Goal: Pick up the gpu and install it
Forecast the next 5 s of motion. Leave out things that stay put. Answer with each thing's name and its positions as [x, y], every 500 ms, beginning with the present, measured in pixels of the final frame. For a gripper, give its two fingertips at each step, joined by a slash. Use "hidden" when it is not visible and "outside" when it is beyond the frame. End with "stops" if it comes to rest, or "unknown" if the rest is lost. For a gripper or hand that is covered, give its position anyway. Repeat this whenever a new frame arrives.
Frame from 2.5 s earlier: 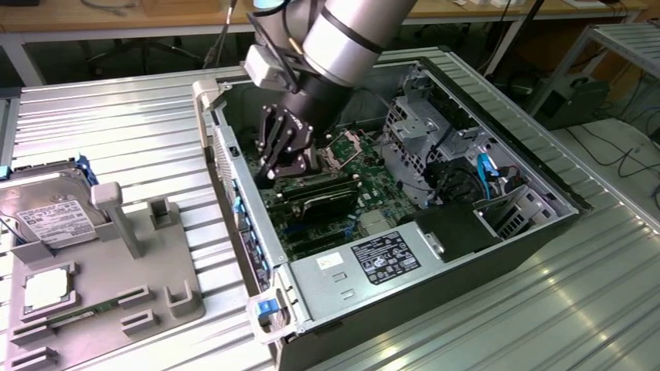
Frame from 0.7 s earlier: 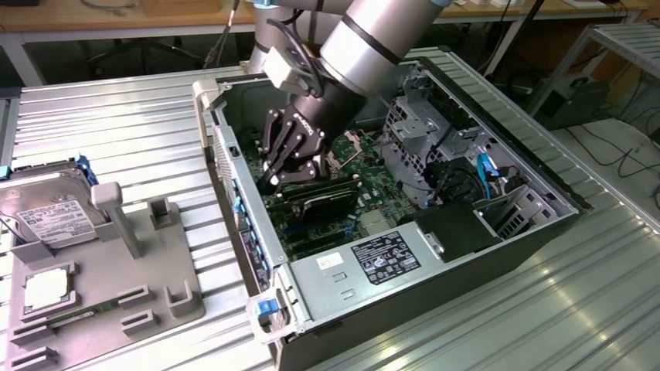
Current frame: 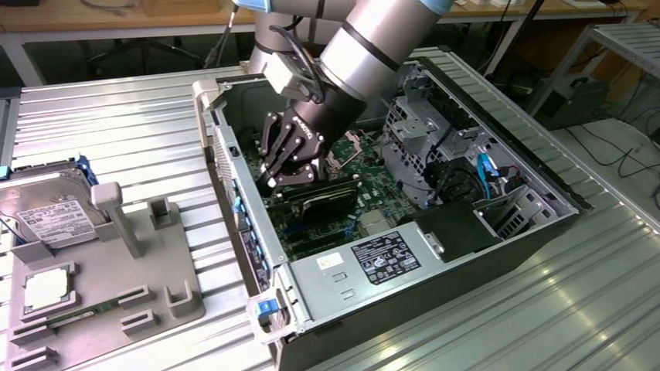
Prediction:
gripper: [261, 194]/[261, 194] [266, 195]/[266, 195] [274, 193]/[274, 194] [277, 193]/[277, 193] [283, 194]/[284, 195] [286, 195]/[286, 195] [289, 189]/[289, 189] [301, 188]/[302, 188] [308, 188]/[308, 188] [313, 188]/[314, 188] [319, 187]/[319, 187]

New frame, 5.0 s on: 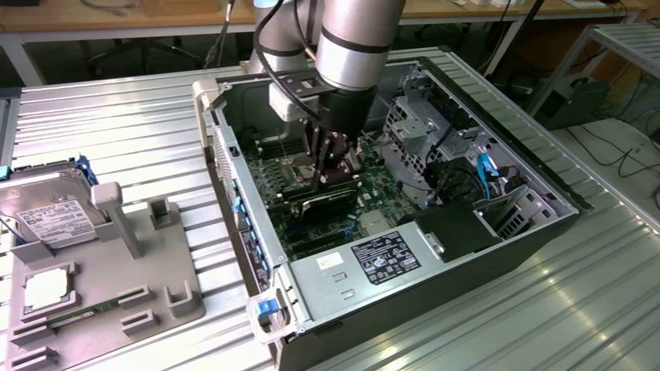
gripper: [319, 187]/[319, 187] [323, 187]/[323, 187] [315, 189]/[315, 189] [313, 190]/[313, 191] [311, 192]/[311, 192] [302, 195]/[302, 195] [299, 199]/[300, 199] [298, 200]/[299, 200] [299, 190]/[300, 190] stops

